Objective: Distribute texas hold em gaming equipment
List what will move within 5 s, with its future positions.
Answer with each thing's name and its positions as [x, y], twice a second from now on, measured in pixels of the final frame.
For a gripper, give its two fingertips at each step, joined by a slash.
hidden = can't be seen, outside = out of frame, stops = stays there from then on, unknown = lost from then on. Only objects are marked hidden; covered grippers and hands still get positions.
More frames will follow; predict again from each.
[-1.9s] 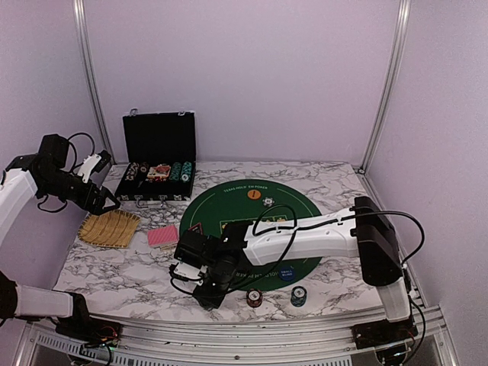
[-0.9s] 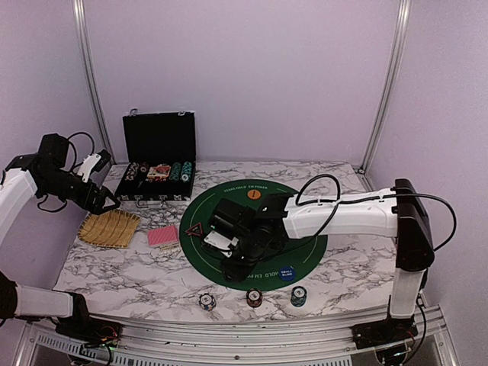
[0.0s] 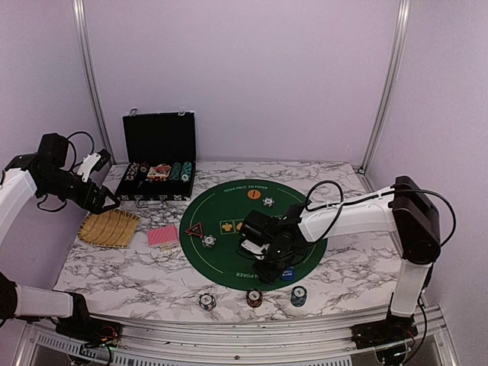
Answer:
black and red poker chips: [255, 295] [255, 295] [255, 295] [255, 295] hidden hidden hidden hidden hidden hidden [210, 258]
robot's right gripper: [263, 280]/[271, 271] [260, 280]/[274, 266] [241, 270]/[260, 251] [239, 297]/[256, 275] [246, 306]/[259, 287] [249, 301]/[256, 291] [240, 286]/[248, 275] [215, 263]/[223, 254] [206, 261]/[215, 253] [203, 264]/[215, 252] [220, 264]/[234, 250]

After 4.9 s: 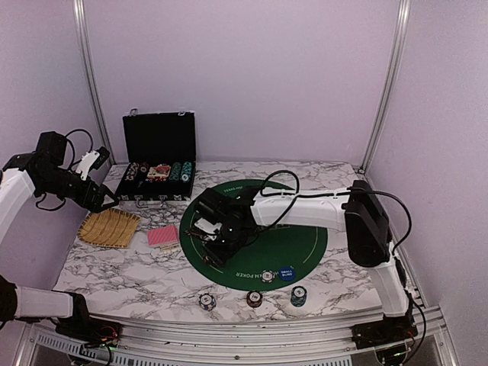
robot's right gripper: [213, 264]/[226, 251] [242, 293]/[258, 273] [244, 302]/[259, 282] [248, 304]/[260, 288] [250, 302]/[258, 292] [251, 292]/[258, 282] [255, 224]/[265, 218] [274, 193]/[284, 191] [281, 204]/[290, 202] [280, 206]/[291, 203] [278, 202]/[294, 197]

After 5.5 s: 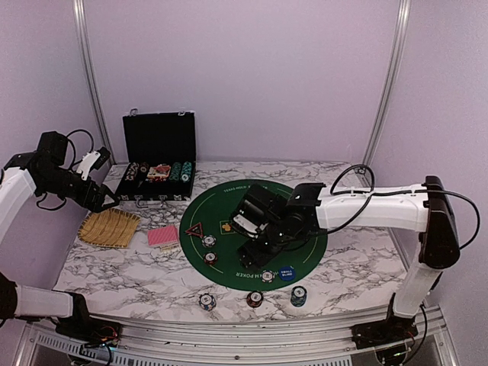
robot's right gripper: [243, 265]/[264, 248] [243, 306]/[262, 287] [245, 307]/[262, 289] [247, 305]/[261, 291] [250, 302]/[259, 293] [250, 289]/[259, 280] [292, 259]/[303, 254] [295, 261]/[306, 256] [290, 266]/[309, 257] [281, 271]/[302, 256] [287, 299]/[307, 281]

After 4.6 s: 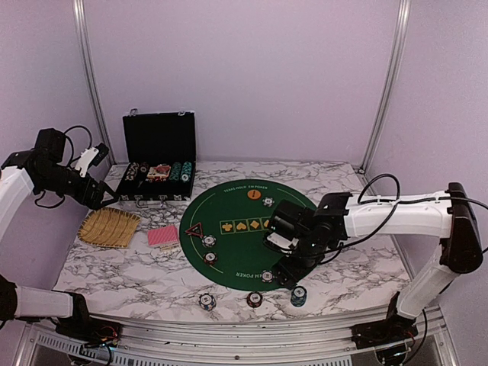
green and blue poker chips: [299, 293] [299, 293] hidden hidden hidden hidden hidden hidden hidden [225, 252] [225, 252]
robot's right gripper: [279, 284]/[300, 267] [289, 299]/[307, 283] [290, 299]/[304, 285] [292, 298]/[303, 288] [291, 294]/[301, 285] [258, 268]/[269, 259] [221, 262]/[231, 254] [218, 252]/[228, 245] [220, 254]/[229, 248] [216, 252]/[230, 243] [246, 253]/[263, 242]

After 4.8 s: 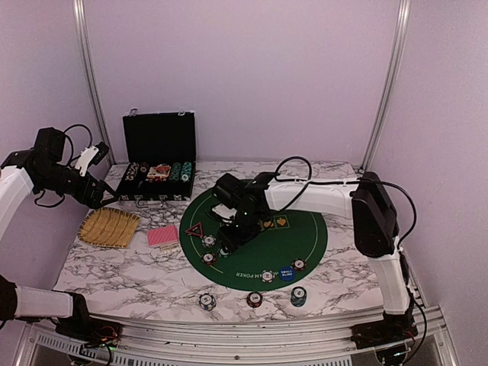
green and blue poker chips: [299, 294] [299, 294] [299, 294] [299, 294] [299, 294] [298, 290] hidden hidden [251, 202] stops
robot's right gripper: [225, 251]/[239, 242] [279, 277]/[300, 261] [285, 291]/[304, 276] [288, 296]/[304, 283] [291, 296]/[303, 286] [292, 293]/[302, 285] [277, 258]/[288, 250] [245, 198]/[255, 193] [245, 203]/[255, 199] stops

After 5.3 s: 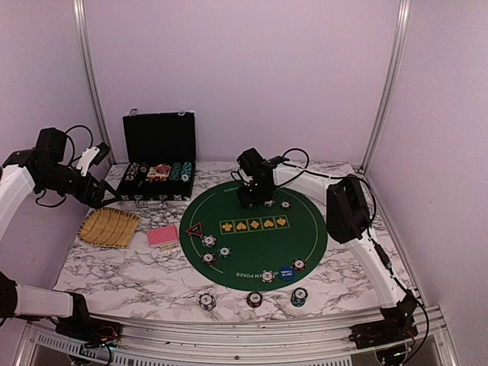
robot's right gripper: [244, 204]/[259, 200] [246, 196]/[263, 189] [283, 280]/[305, 266] [288, 294]/[308, 282] [290, 300]/[306, 290] [291, 300]/[306, 290] [290, 299]/[305, 289] [293, 299]/[304, 292] [289, 287]/[300, 280] [290, 262]/[301, 256] [305, 255]/[316, 250]

